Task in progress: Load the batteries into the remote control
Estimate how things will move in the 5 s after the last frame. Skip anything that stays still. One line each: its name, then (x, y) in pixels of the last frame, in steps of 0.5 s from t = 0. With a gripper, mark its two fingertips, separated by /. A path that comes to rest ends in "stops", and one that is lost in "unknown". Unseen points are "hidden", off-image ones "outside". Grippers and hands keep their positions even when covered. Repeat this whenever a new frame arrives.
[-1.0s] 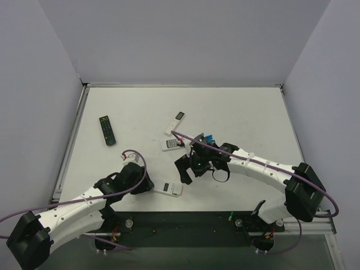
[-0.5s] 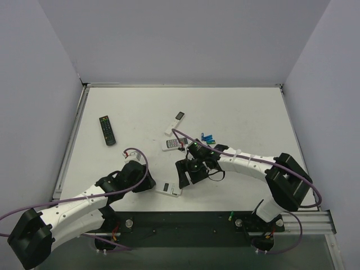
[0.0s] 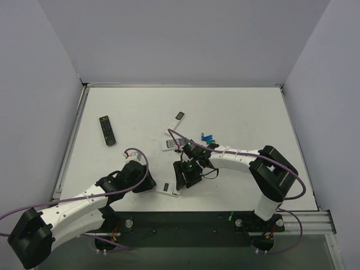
robot's left gripper: (147, 186)/(156, 184) (147, 186)/(156, 184) (148, 187)/(155, 185) (149, 191)/(155, 189) (152, 194)/(158, 193) (154, 198)/(160, 197) stops

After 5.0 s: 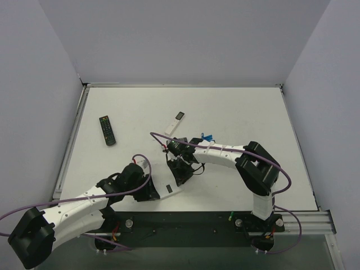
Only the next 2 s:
robot's left gripper: (154, 199)/(160, 197) (155, 190)/(161, 188) (145, 166)/(158, 161) (86, 144)/(102, 136) (66, 154)/(85, 146)
robot's right gripper: (178, 186)/(180, 185) (182, 182)/(185, 181) (204, 147)/(220, 145) (263, 134)/(286, 140) (269, 142)/(294, 148)

